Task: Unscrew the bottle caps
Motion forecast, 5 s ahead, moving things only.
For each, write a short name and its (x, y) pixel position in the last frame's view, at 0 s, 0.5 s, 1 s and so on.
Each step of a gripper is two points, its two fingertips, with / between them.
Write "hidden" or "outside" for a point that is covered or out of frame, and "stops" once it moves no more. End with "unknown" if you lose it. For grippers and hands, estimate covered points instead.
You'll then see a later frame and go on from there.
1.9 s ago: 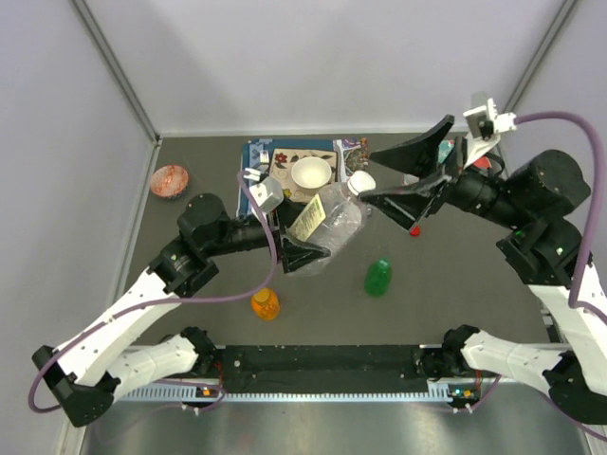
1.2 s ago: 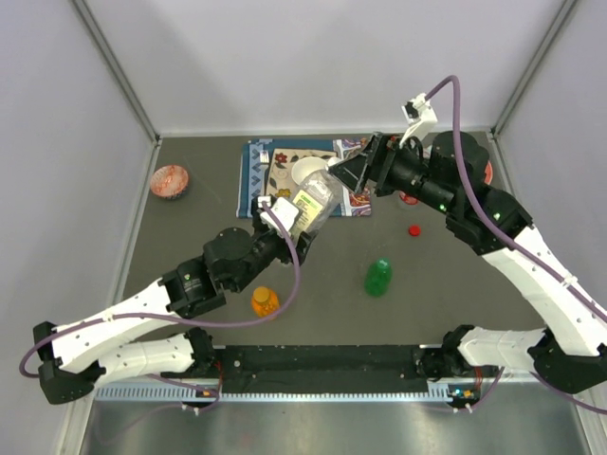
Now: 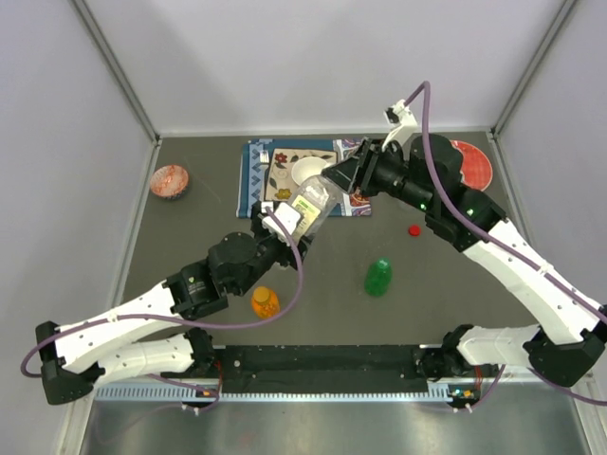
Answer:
clear bottle with yellow label: (306, 214) (327, 243) (327, 274) (327, 292) (328, 288) (328, 273) (316, 257) (309, 256) (308, 260) stops
white bottle cap: (331, 172) (354, 201) (358, 233) (363, 254) (368, 257) (389, 193) hidden hidden hidden hidden (412, 257)
robot's left gripper: (285, 213)/(313, 234) (321, 236)/(331, 269) (337, 278)/(321, 308) (335, 287)/(312, 314) (336, 282)/(315, 311) (333, 265)/(324, 296) (313, 249)/(315, 283) (305, 247)/(311, 279) (305, 253)/(311, 283) stops
robot's right gripper: (325, 172)/(335, 171) (344, 207)/(348, 193) (351, 252)/(344, 233) (364, 271)/(354, 250) (368, 273)/(358, 253) (369, 220)/(370, 201) (433, 201)/(447, 205) (417, 250)/(429, 256) (419, 260)/(430, 266) (415, 254)/(426, 259) (410, 252)/(423, 258)

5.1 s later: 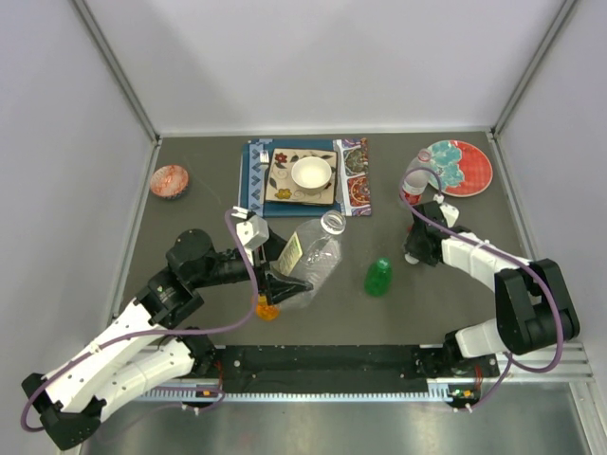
clear bottle with yellow label: (309, 262) (309, 262) (316, 257) (323, 253) (324, 251) (342, 243) (428, 201) (463, 228) (454, 217) (451, 211) (451, 211)
robot's left gripper: (305, 254)/(312, 284) (305, 255)/(312, 284) (312, 248)/(321, 276) (318, 247)/(327, 274) (319, 246)/(328, 273) (313, 236)/(328, 267) (276, 227)/(298, 258) (280, 244)/(300, 273) (278, 246)/(297, 275) (282, 247)/(302, 274) (282, 248)/(302, 275)
robot's right gripper: (409, 251)/(423, 258) (411, 221)/(428, 230) (381, 182)/(398, 181) (334, 214)/(349, 200) (339, 208)/(345, 203) (352, 198)/(361, 193) (462, 152)/(480, 156) (480, 196)/(494, 203) (473, 183)/(485, 190) (469, 178)/(481, 185) (460, 181)/(478, 191)

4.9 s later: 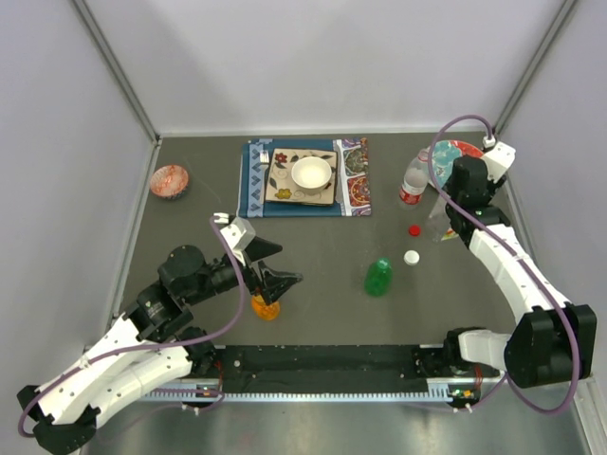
green bottle: (378, 278) (378, 278) (378, 278) (378, 278) (378, 278) (378, 278) (378, 278) (378, 278) (376, 280) (345, 257) (314, 258)
robot's left gripper: (283, 248)/(302, 275) (282, 249)/(302, 276) (282, 250)/(301, 278) (282, 250)/(301, 278) (282, 250)/(301, 278) (273, 240)/(299, 261) (269, 238)/(297, 256) (270, 239)/(298, 256) (272, 242)/(299, 260) (265, 232)/(294, 247) (280, 223)/(297, 242)
robot's right gripper: (461, 181)/(478, 190) (456, 182)/(479, 194) (455, 180)/(479, 193) (455, 182)/(476, 192) (453, 161)/(483, 176) (384, 187)/(415, 186) (358, 245)/(388, 239) (361, 260)/(385, 255) (370, 262)/(384, 260) (352, 238)/(361, 236) (311, 235)/(317, 231)

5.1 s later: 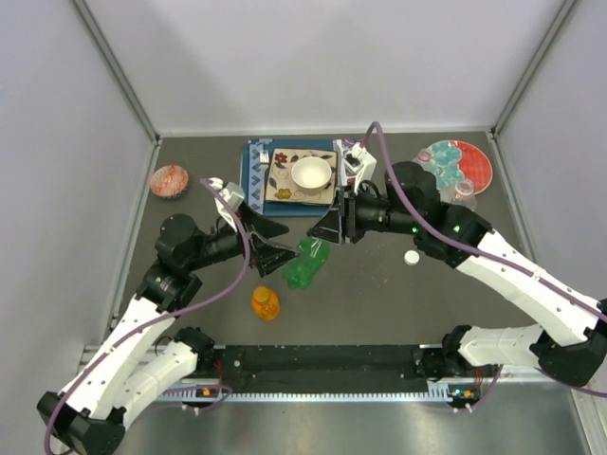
green bottle: (307, 262) (303, 258) (305, 261) (301, 239) (302, 234) (301, 234) (303, 241) (311, 263) (316, 284) (316, 291) (322, 261)
robot's left gripper: (289, 229)/(301, 251) (307, 247)/(311, 273) (310, 251)/(313, 270) (297, 233)/(311, 249) (293, 229)/(312, 244) (293, 229)/(312, 245) (293, 231)/(311, 248) (313, 256)/(320, 279) (323, 277)/(314, 300) (323, 288)/(309, 308) (325, 250)/(324, 274)
robot's right gripper: (308, 233)/(315, 229) (300, 226)/(306, 222) (300, 227)/(306, 223) (310, 204)/(328, 198) (306, 199)/(324, 198) (305, 202)/(317, 201) (309, 204)/(313, 203) (316, 233)/(318, 228) (330, 259)/(328, 251) (341, 279)/(338, 270) (335, 251)/(345, 213)

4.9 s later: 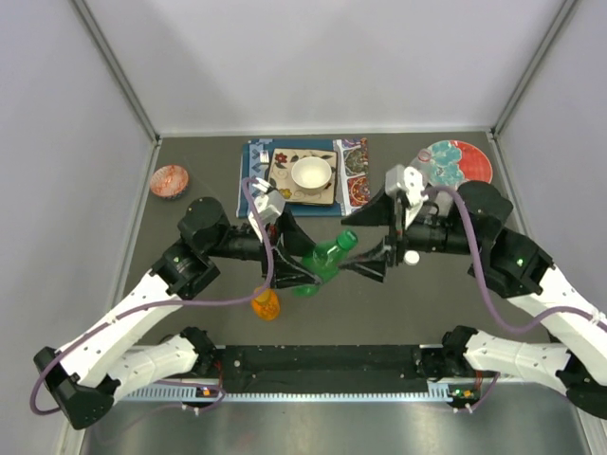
green bottle: (322, 264) (322, 236) (311, 226) (308, 224) (308, 224) (308, 243) (318, 274) (320, 286) (324, 261) (327, 240) (316, 220)
robot's left gripper: (326, 257)/(323, 280) (316, 230)/(330, 252) (296, 219)/(317, 237) (295, 217)/(316, 235) (294, 220)/(315, 237) (305, 234)/(318, 257) (324, 264)/(320, 287) (330, 281)/(317, 300) (330, 256)/(327, 278) (323, 231)/(334, 252) (302, 214)/(323, 231)
robot's right gripper: (336, 261)/(342, 222) (335, 194)/(358, 182) (322, 193)/(346, 192) (319, 191)/(335, 191) (319, 194)/(326, 193) (322, 213)/(327, 207) (337, 250)/(336, 238) (342, 268)/(339, 255) (341, 249)/(344, 224) (330, 194)/(348, 180) (327, 185)/(348, 184)

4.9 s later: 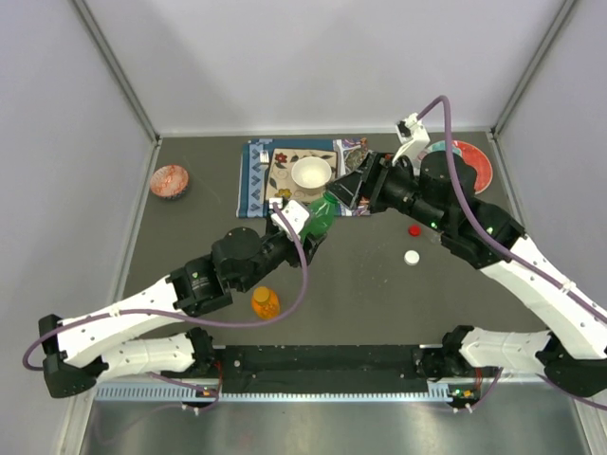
green bottle: (317, 220) (314, 217) (313, 218) (316, 225) (320, 255) (322, 282) (322, 285) (326, 260) (327, 236) (319, 221) (313, 217)
robot's left gripper: (305, 215)/(325, 233) (300, 212)/(322, 229) (300, 213)/(321, 230) (306, 218)/(326, 238) (322, 243)/(324, 270) (332, 273)/(317, 295) (332, 277)/(316, 298) (334, 256)/(327, 279) (321, 223)/(333, 247) (306, 216)/(326, 234) (300, 212)/(322, 229)
robot's right gripper: (327, 185)/(348, 184) (320, 187)/(340, 187) (324, 187)/(331, 188) (329, 196)/(334, 194) (333, 231)/(334, 223) (345, 266)/(342, 255) (349, 270)/(345, 260) (348, 260)/(347, 219) (345, 184)/(370, 171) (335, 180)/(359, 178) (322, 186)/(343, 186)

